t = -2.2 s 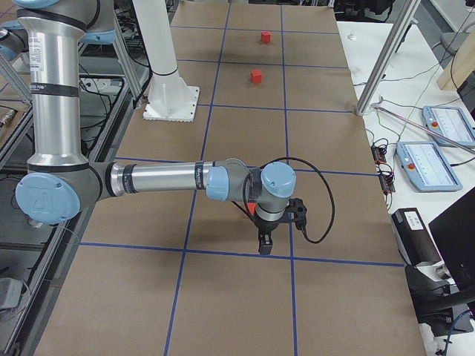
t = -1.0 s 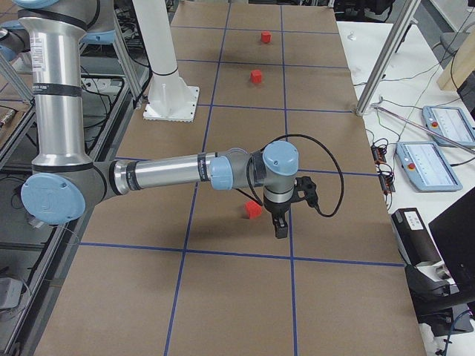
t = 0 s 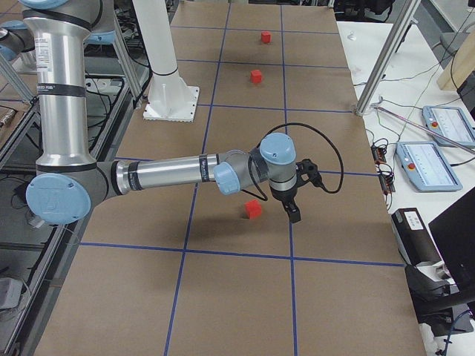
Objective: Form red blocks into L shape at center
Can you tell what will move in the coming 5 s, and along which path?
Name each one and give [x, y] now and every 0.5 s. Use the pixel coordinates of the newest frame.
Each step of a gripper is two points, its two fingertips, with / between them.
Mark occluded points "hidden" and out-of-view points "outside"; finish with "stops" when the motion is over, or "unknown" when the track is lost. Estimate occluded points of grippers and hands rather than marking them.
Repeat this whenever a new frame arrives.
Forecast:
red block: [253, 209] [253, 209] [253, 209] [253, 209] [253, 209] [253, 209] [253, 210] [254, 200] [262, 163] [270, 126] [255, 106]
robot's right gripper: [281, 198]/[293, 219] [267, 188]/[277, 207] [253, 191]/[261, 210] [249, 192]/[256, 212] [250, 194]/[257, 213] [251, 196]/[259, 214] [251, 199]/[259, 217] [253, 200]/[258, 211] [268, 169]/[272, 179] [272, 125]/[273, 134] [259, 103]/[259, 111]

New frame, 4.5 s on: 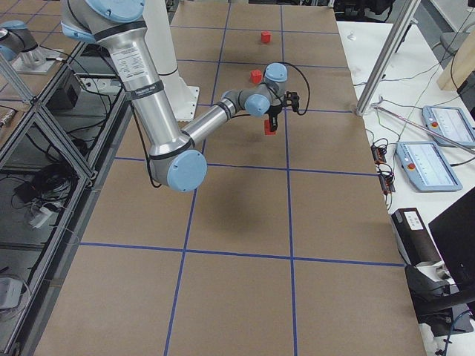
red block: [270, 127] [256, 107] [250, 104] [246, 102] stops
robot's left gripper: outside outside/[281, 0] outside/[281, 0] outside/[281, 1] outside/[281, 1] outside/[281, 1] outside/[281, 1] outside/[281, 1] outside/[282, 3] [287, 15]/[281, 20] [279, 33]/[274, 37]
robot's right gripper: [272, 126]/[273, 135] [259, 104]/[259, 111] [250, 98]/[249, 104] [248, 99]/[247, 105] [247, 100]/[246, 106] [247, 100]/[246, 106] [247, 100]/[246, 106] [247, 98]/[246, 106] [256, 88]/[255, 100] [278, 95]/[278, 109] [292, 115]/[296, 131]

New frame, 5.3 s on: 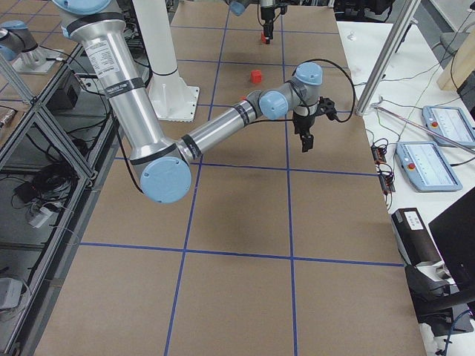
robot's left gripper: [272, 40]/[269, 45] [269, 44]/[267, 48] [267, 48]/[267, 54] [260, 57]/[260, 65] [251, 67]/[252, 75] [252, 72]/[253, 81] [253, 73]/[254, 82] [256, 72]/[257, 80] stops
robot's right gripper: [297, 131]/[304, 148] [296, 157]/[305, 175] [287, 177]/[294, 197] stops

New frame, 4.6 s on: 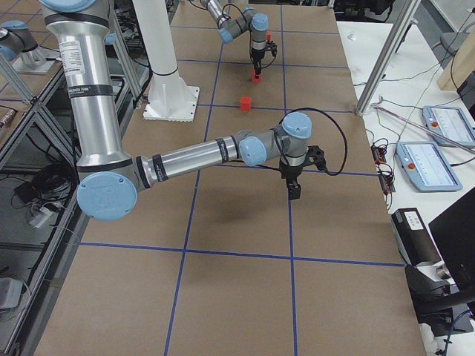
red block: [256, 76] [262, 83] [268, 90] [264, 99] [260, 104] [259, 104] [258, 104] [257, 104] stops
robot's left gripper: [256, 73]/[257, 80] [259, 74]/[259, 79] [268, 84]/[268, 90] [266, 98]/[265, 104] [262, 102]/[260, 108] [261, 101]/[260, 108] [260, 101]/[259, 107] stops

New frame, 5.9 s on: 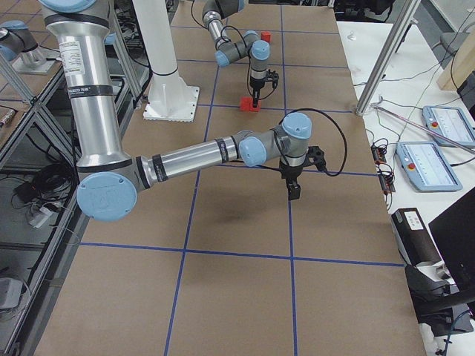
robot's left gripper: [256, 102]/[255, 108] [256, 102]/[255, 108] [256, 102]/[255, 108] [256, 97]/[255, 108] [255, 85]/[253, 96] [261, 56]/[255, 65] [271, 27]/[264, 34] [274, 14]/[264, 19] [274, 21]/[264, 24] [274, 25]/[264, 29] [272, 32]/[262, 35]

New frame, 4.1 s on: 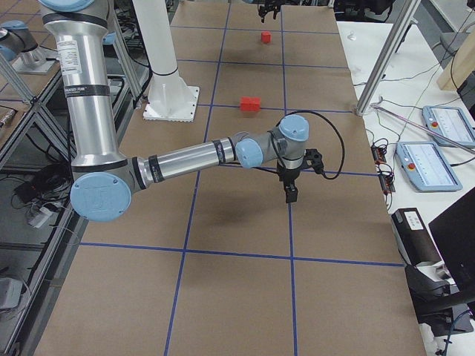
red block: [266, 37] [266, 37] [266, 37] [266, 37] [266, 37] [267, 38] [270, 38] [272, 39] [269, 53] [266, 68] [260, 83]
robot's left gripper: [274, 22]/[264, 25] [274, 26]/[264, 30] [272, 32]/[262, 36] [273, 33]/[262, 37] [272, 34]/[261, 38] [268, 36]/[261, 38] [268, 38]/[262, 39] [275, 39]/[268, 40] [282, 45]/[274, 46] [272, 67]/[263, 67] [265, 82]/[256, 83]
robot's right gripper: [283, 182]/[289, 202] [283, 181]/[289, 201] [283, 180]/[290, 200] [284, 180]/[290, 199] [284, 179]/[291, 199] [284, 179]/[291, 199] [284, 179]/[291, 199] [283, 180]/[290, 200] [283, 183]/[289, 204] [281, 190]/[286, 211] [279, 194]/[283, 216]

